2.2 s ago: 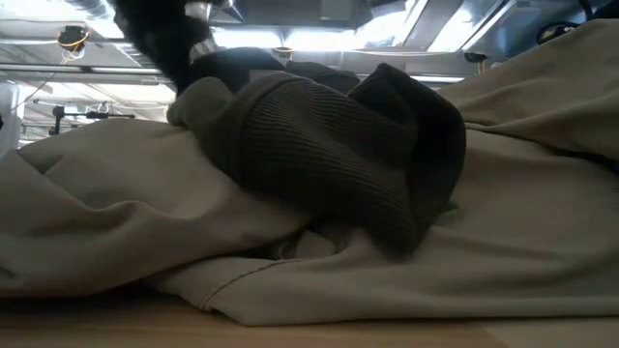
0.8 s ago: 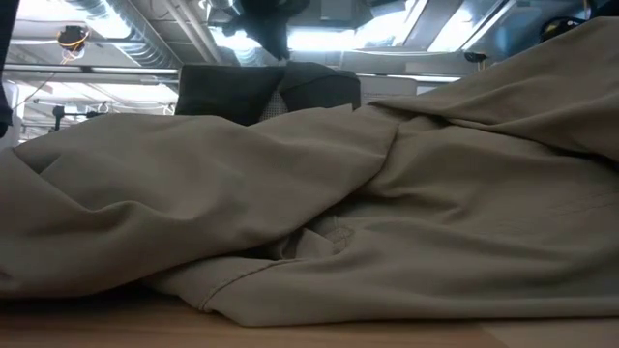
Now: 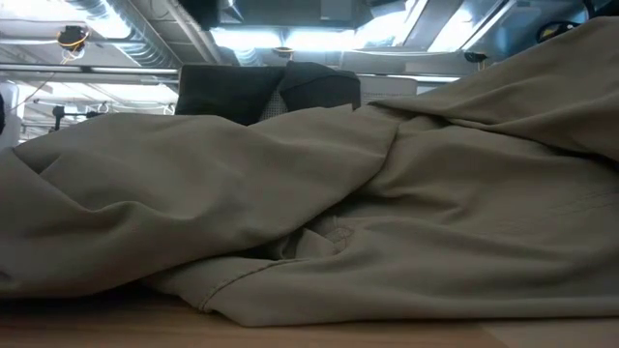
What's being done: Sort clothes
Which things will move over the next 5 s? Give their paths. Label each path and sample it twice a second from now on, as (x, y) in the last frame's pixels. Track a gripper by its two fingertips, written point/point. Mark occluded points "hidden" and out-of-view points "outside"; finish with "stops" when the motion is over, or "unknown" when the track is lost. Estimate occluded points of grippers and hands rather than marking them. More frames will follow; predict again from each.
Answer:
dark olive ribbed garment: (228, 95) (228, 95) (230, 94) (250, 70) hidden hidden hidden hidden hidden hidden hidden
dark grey garment: (319, 90) (319, 90) (319, 90) (319, 90) (319, 90) (319, 90) (319, 90) (321, 82) (338, 72) (345, 70) (345, 70)
left gripper: (205, 29)/(213, 24) (151, 103)/(166, 104) (198, 124)/(222, 116) (263, 108)/(275, 97) (268, 84)/(281, 76) (256, 44)/(279, 37) (254, 75)/(281, 66) (301, 114)/(321, 102) (321, 71)/(341, 65) (272, 34)/(291, 23) (284, 25)/(302, 11)

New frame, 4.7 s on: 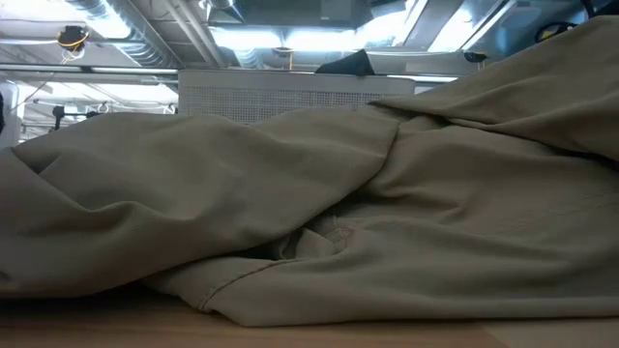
khaki trousers: (331, 201) (331, 201) (331, 201) (331, 201) (330, 202) (329, 204) (314, 193) (345, 136) (376, 78) (361, 42) (276, 39)
left gripper: (244, 21)/(261, 5) (311, 27)/(329, 15) (324, 25)/(342, 14) (324, 21)/(340, 10) (314, 21)/(329, 4) (300, 20)/(313, 4) (295, 21)/(309, 5) (289, 26)/(305, 11) (284, 30)/(300, 17) (279, 33)/(296, 21) (275, 33)/(293, 19)
right gripper: outside outside outside (498, 56)/(513, 66) (433, 41)/(458, 54) (372, 140)/(406, 145) (343, 174)/(363, 178) outside outside outside outside

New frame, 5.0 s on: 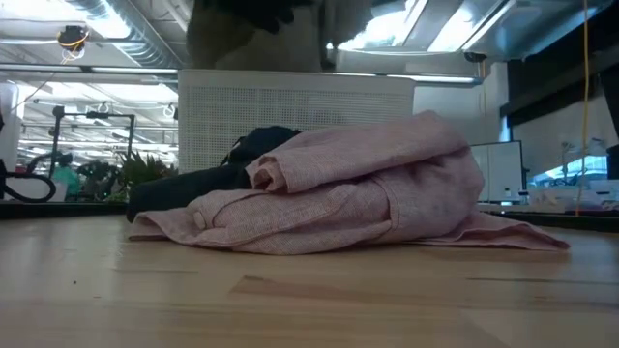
khaki trousers: (276, 39) (296, 60) (300, 61) (300, 67) stops
left gripper: (275, 33)/(293, 19) (279, 32)/(295, 20) (279, 35)/(294, 22) (278, 35)/(294, 22) (273, 36)/(288, 25) (256, 42)/(270, 32) (240, 48)/(253, 35) (241, 48)/(251, 29) (242, 47)/(250, 22) (256, 81)/(262, 59) (257, 83)/(263, 62)
right gripper: outside (317, 24)/(346, 51) outside outside outside outside outside outside (402, 70)/(432, 64) (397, 117)/(424, 118) (391, 161)/(413, 172)

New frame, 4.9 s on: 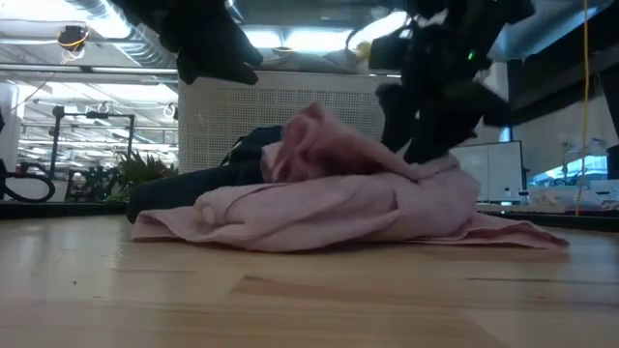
pink shirt: (346, 195) (352, 194) (350, 197) (348, 199) (346, 201) (377, 172) (411, 121) (360, 39) (358, 50) (357, 62) (356, 72)
navy blue garment: (259, 184) (259, 184) (259, 184) (259, 184) (259, 184) (263, 189) (263, 195) (269, 200) stops
left gripper: (257, 82)/(263, 61) (255, 86)/(261, 65) (255, 87)/(262, 66) (255, 88)/(262, 67) (255, 89)/(263, 68) (255, 89)/(263, 68) (255, 89)/(264, 68) (255, 89)/(264, 68) (254, 92)/(263, 71) (253, 94)/(262, 75) (252, 97)/(261, 78)
right gripper: (389, 157)/(410, 168) (399, 179)/(424, 188) (399, 190)/(419, 198) (400, 201)/(415, 208) (400, 213)/(410, 218) (418, 137)/(427, 142) outside outside outside outside (373, 62)/(389, 69)

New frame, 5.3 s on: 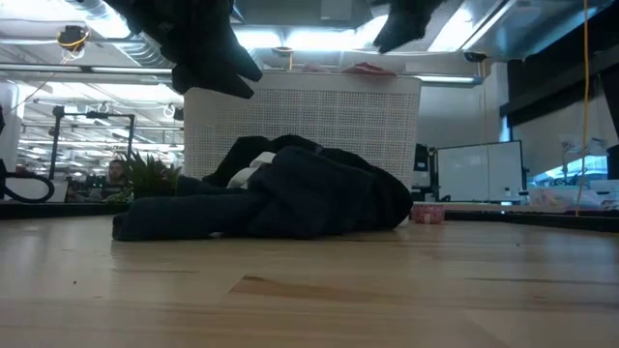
black garment: (311, 180) (311, 180) (311, 180) (320, 152) (329, 124) (377, 53) (356, 52) (347, 58) (347, 57) (351, 61) (355, 70)
right gripper: (374, 43)/(381, 53) (364, 50)/(370, 58) (339, 122)/(348, 132) (345, 82)/(353, 89) (350, 43)/(358, 46) outside (352, 19)/(360, 23) (346, 47)/(355, 51) (346, 36)/(354, 39) (352, 52)/(361, 56) (359, 95)/(374, 98)

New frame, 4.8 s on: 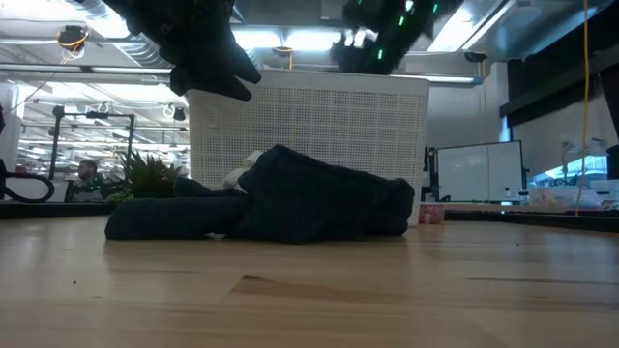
black garment: (353, 68) (346, 71) (319, 70) (319, 70) (319, 70) (319, 70) hidden hidden hidden hidden hidden
navy blue garment: (279, 201) (279, 201) (279, 201) (278, 201) (282, 199) (323, 170) (349, 44) (331, 50) (333, 54) (352, 56) (370, 59)
left gripper: (250, 100)/(260, 81) (249, 101)/(259, 83) (248, 102)/(258, 84) (247, 103)/(257, 85) (246, 104)/(255, 87) (246, 105)/(255, 88) (246, 105)/(255, 88) (246, 104)/(255, 87) (247, 99)/(256, 82) (250, 91)/(257, 73) (252, 82)/(259, 63)
right gripper: (356, 85)/(366, 89) (356, 77)/(371, 81) (348, 24)/(353, 38) (353, 71)/(347, 119) (332, 174)/(352, 194) (369, 101)/(381, 109) outside (331, 31)/(340, 35) outside outside outside

